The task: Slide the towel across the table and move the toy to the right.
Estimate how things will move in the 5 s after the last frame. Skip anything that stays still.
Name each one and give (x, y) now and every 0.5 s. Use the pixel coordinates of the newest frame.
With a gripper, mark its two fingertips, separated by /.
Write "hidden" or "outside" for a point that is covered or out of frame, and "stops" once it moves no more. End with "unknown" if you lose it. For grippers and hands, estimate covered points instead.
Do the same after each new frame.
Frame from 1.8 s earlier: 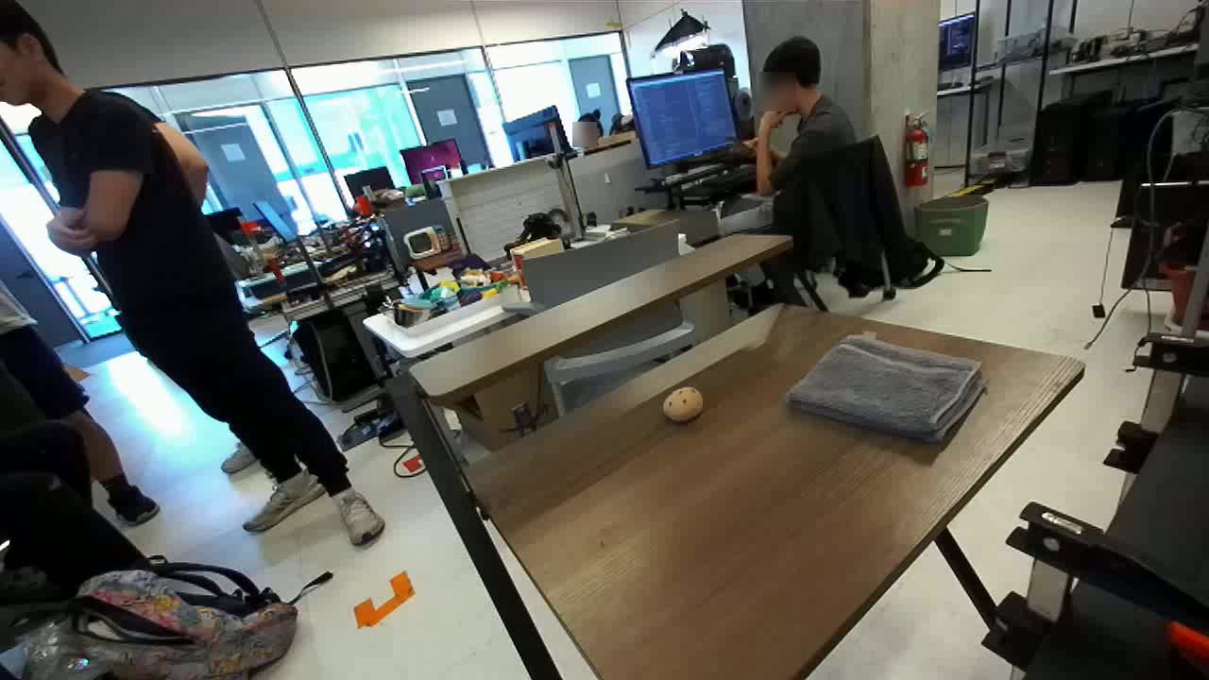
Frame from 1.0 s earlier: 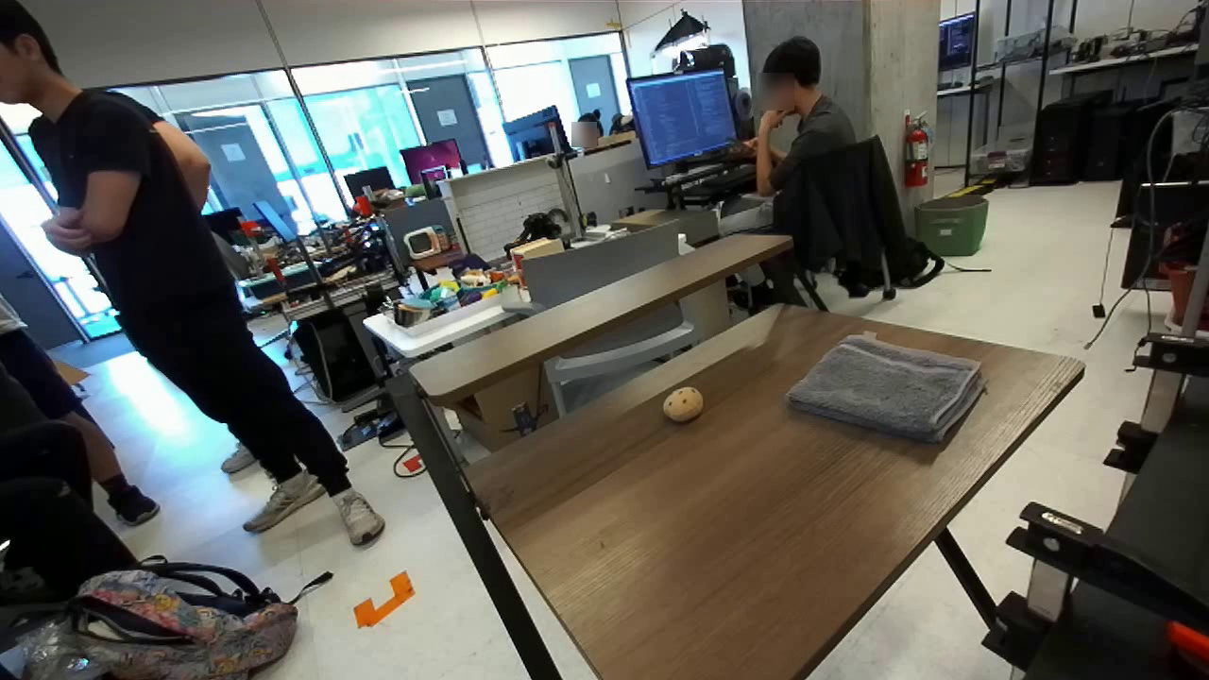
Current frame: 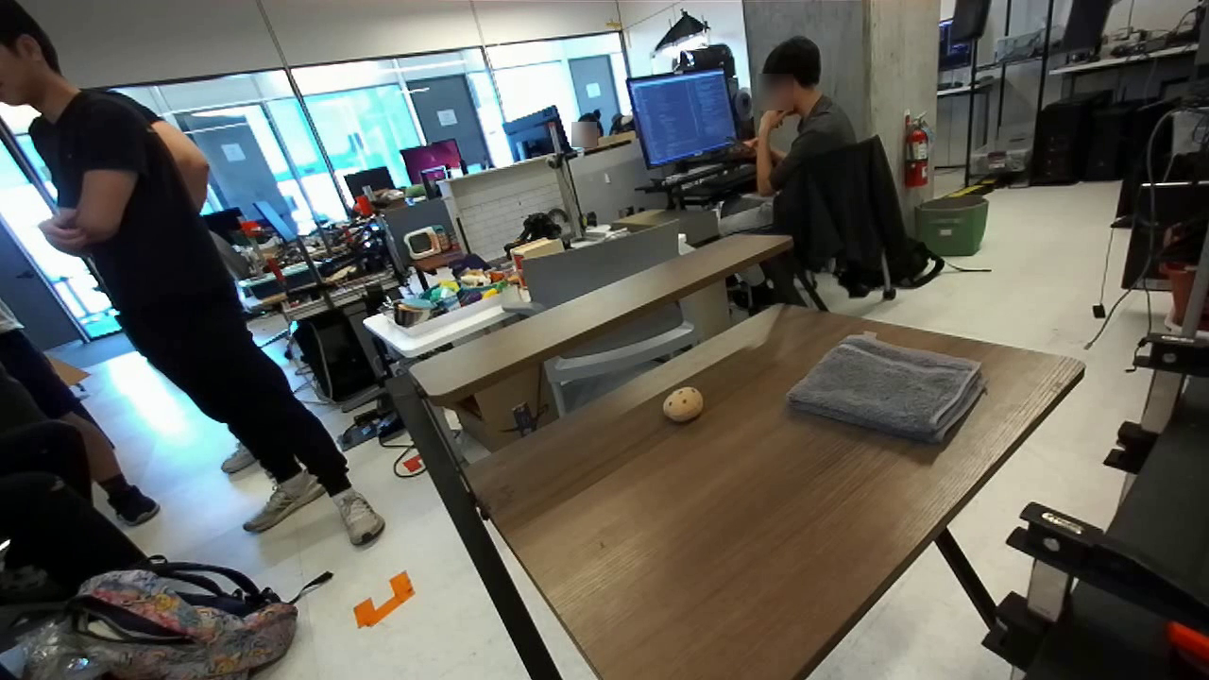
folded gray towel: (888, 387) (888, 387) (888, 387) (888, 387) (888, 387) (888, 387) (881, 391) (871, 396) (877, 382) (826, 361) (784, 353)
gripper: (1079, 48)/(975, 41) (992, 147)/(898, 150) (966, 170)/(873, 174) (897, 275)/(817, 281) (865, 338)/(794, 340) (885, 337)/(813, 342) (914, 356)/(840, 366) (901, 383)/(825, 390) (907, 380)/(833, 384) (855, 367)/(796, 358) (798, 348)/(749, 330)

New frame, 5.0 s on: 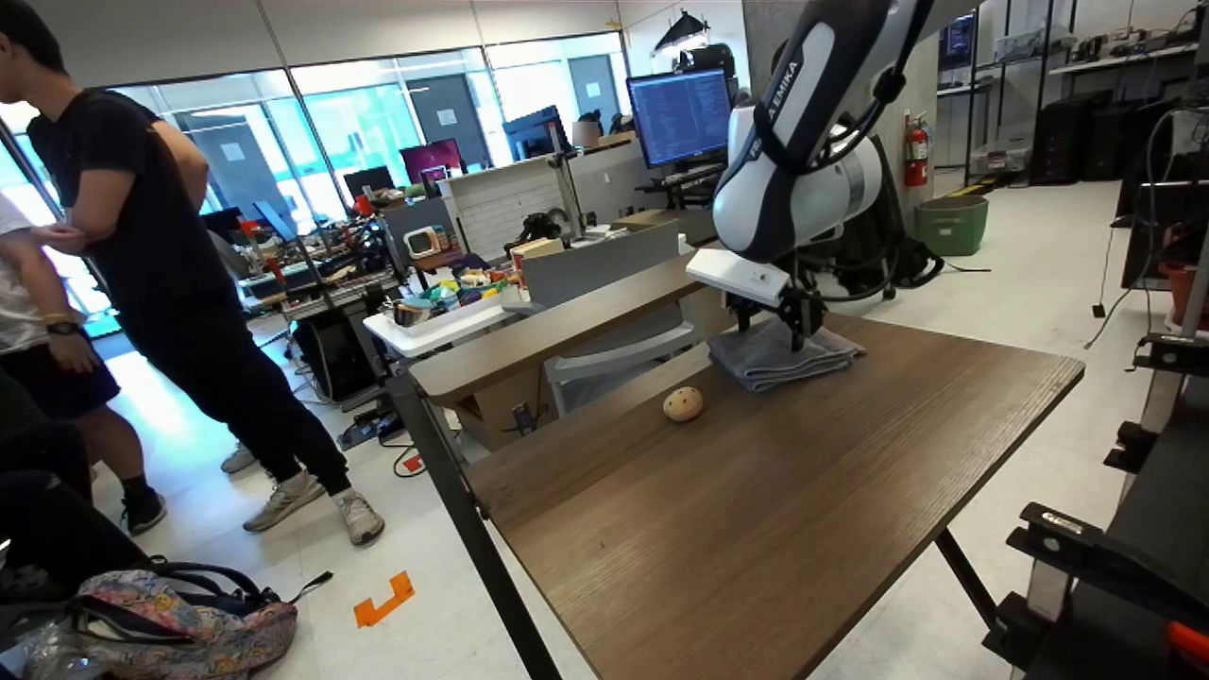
folded gray towel: (784, 353) (792, 361) (822, 364) (846, 366) (850, 362) (877, 362) (905, 367) (923, 387) (917, 403) (890, 414) (866, 424)
gripper: (798, 348)/(749, 330) (811, 369)/(757, 356) (868, 378)/(802, 379) (870, 377)/(804, 377) (875, 373)/(811, 376) (909, 366)/(842, 379) (928, 377)/(860, 393) (946, 408)/(877, 429) (922, 409)/(850, 421) (902, 437)/(826, 445) (892, 440)/(816, 451)

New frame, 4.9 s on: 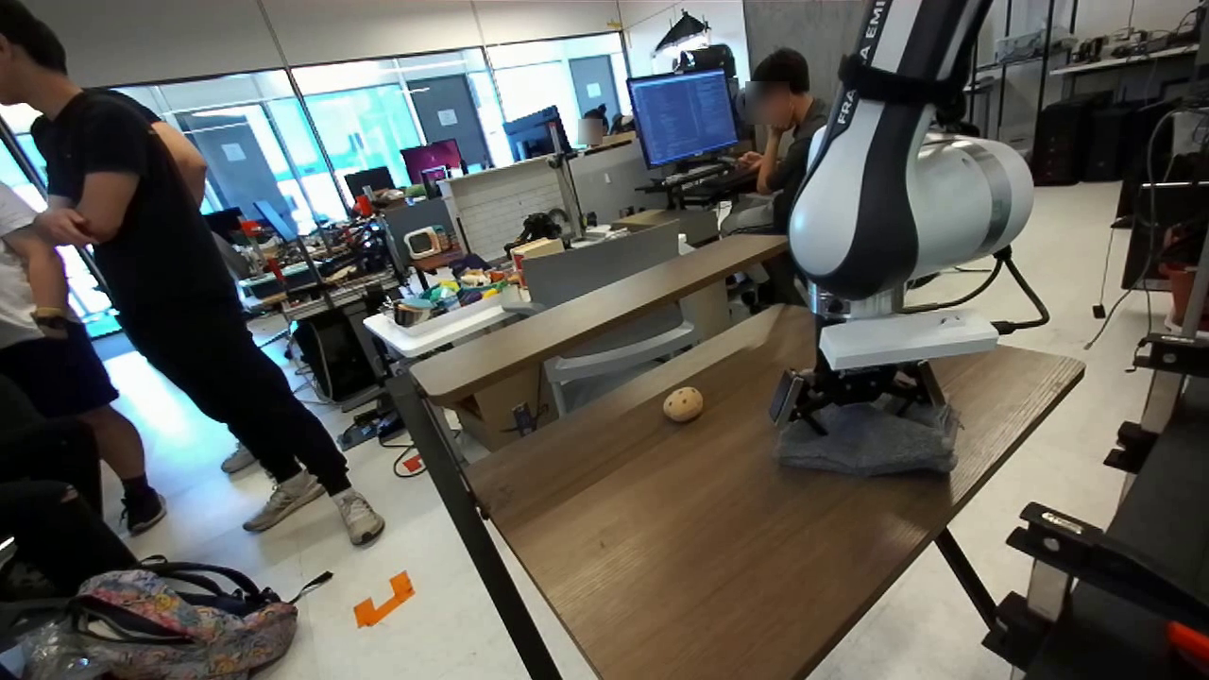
folded gray towel: (867, 423) (860, 433) (852, 443) (836, 458) (786, 489) (736, 517) (704, 506) (672, 495) (701, 503) (764, 499) (810, 446)
gripper: (893, 443)/(817, 454) (877, 432)/(803, 445) (868, 435)/(793, 451) (867, 477)/(791, 499) (827, 548)/(745, 581) (763, 515)/(683, 535) (743, 496)/(665, 510) (700, 476)/(623, 476) (711, 498)/(633, 503) (798, 512)/(720, 541) (835, 454)/(761, 469)

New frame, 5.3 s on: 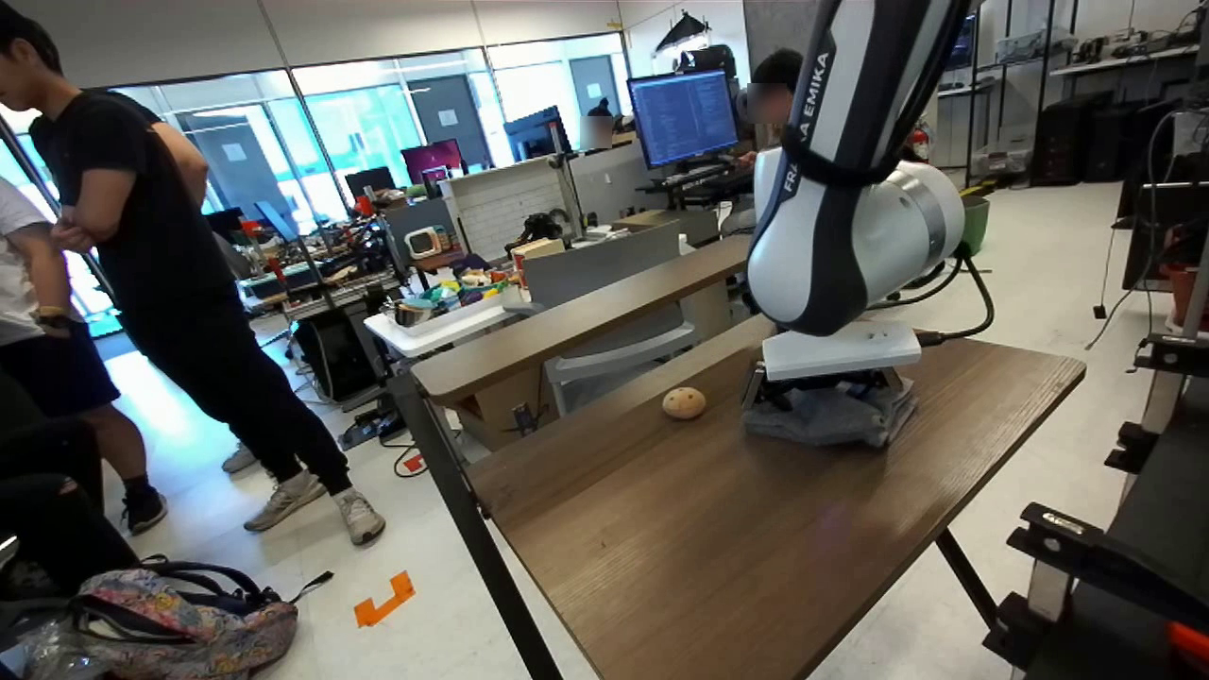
folded gray towel: (831, 404) (847, 376) (850, 378) (844, 375) (818, 359) (805, 345) (844, 349) (848, 398) (835, 462) (816, 489) (795, 491)
gripper: (856, 419)/(784, 429) (874, 390)/(806, 390) (877, 368)/(807, 370) (879, 375)/(808, 377) (842, 369)/(781, 360) (826, 360)/(771, 349) (865, 365)/(802, 368) (932, 383)/(869, 402) (879, 465)/(812, 479) (848, 508)/(775, 521) (784, 454)/(709, 453)

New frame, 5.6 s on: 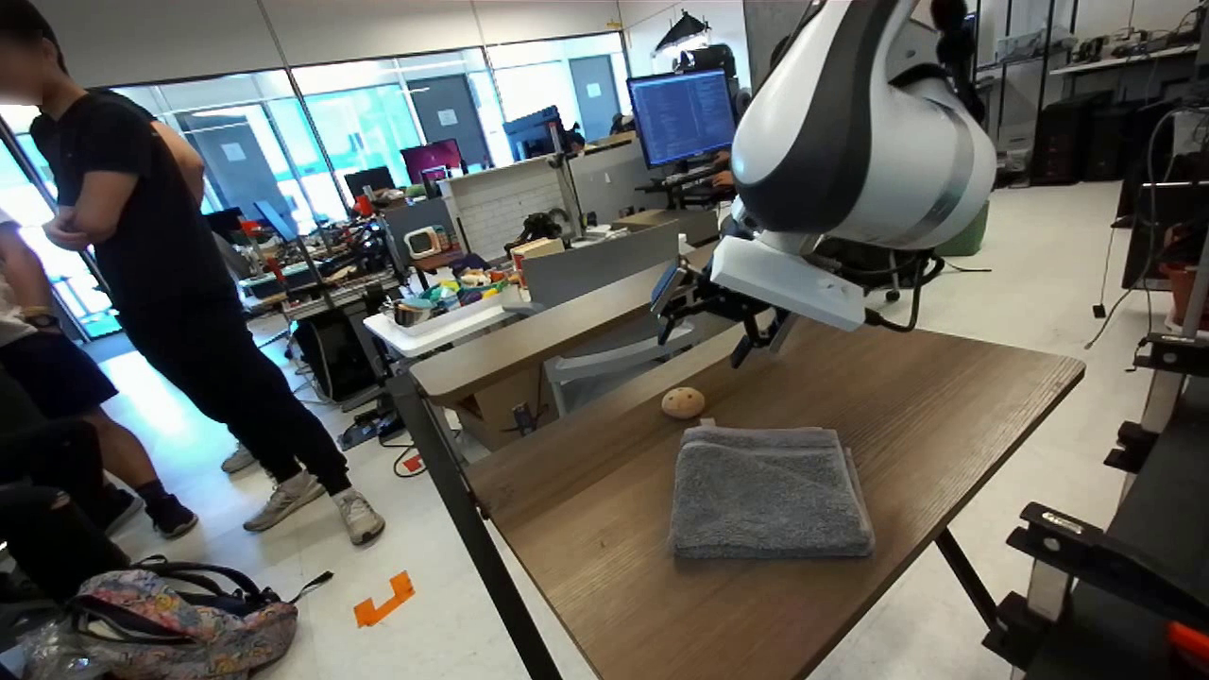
gripper: (731, 362)/(664, 342) (733, 368)/(667, 348) (781, 365)/(706, 355) (785, 371)/(709, 363) (808, 363)/(736, 375) (797, 358)/(727, 370) (737, 358)/(671, 366) (704, 372)/(640, 380) (693, 385)/(631, 391) (689, 404)/(633, 410) (662, 412)/(640, 413)

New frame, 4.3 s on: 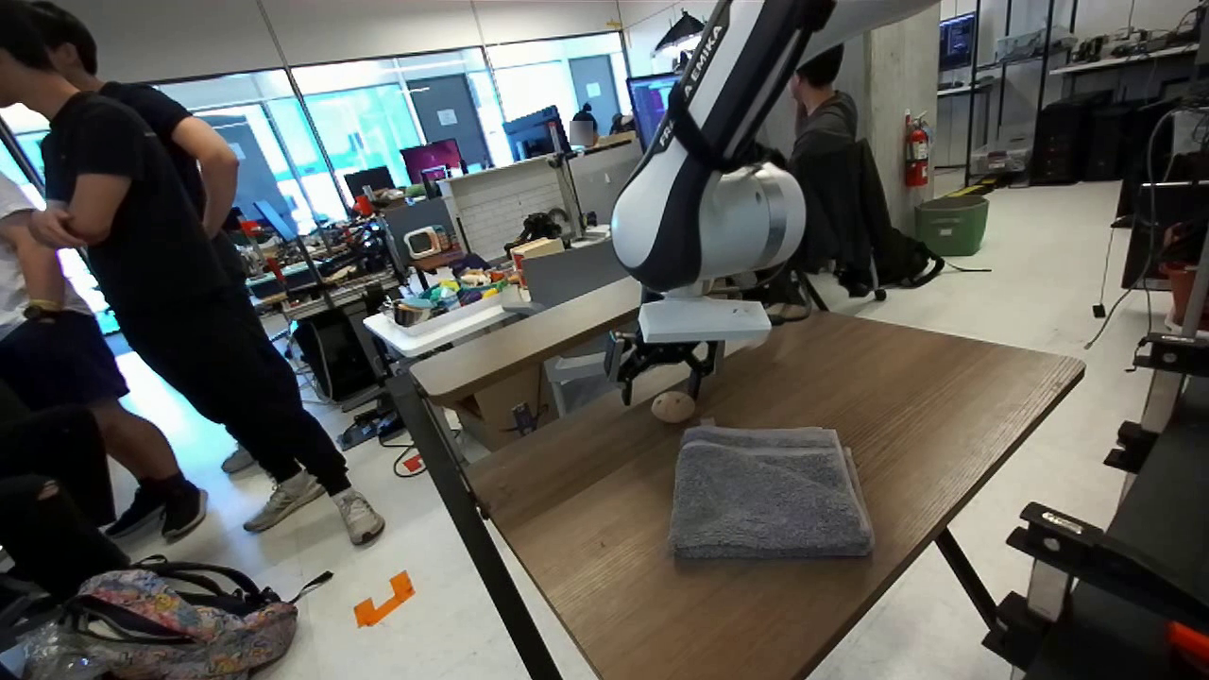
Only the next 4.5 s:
tan speckled round toy: (673, 406) (665, 409) (660, 416) (676, 413) (691, 413) (686, 420) (680, 422) (699, 410) (807, 325) (842, 313)
gripper: (691, 395)/(631, 401) (678, 408)/(639, 412) (647, 410)/(645, 410) (660, 394)/(648, 394) (697, 400)/(648, 404) (703, 405)/(638, 413) (699, 418)/(651, 425) (701, 414)/(689, 416) (816, 333)/(809, 336) (854, 303)/(847, 306)

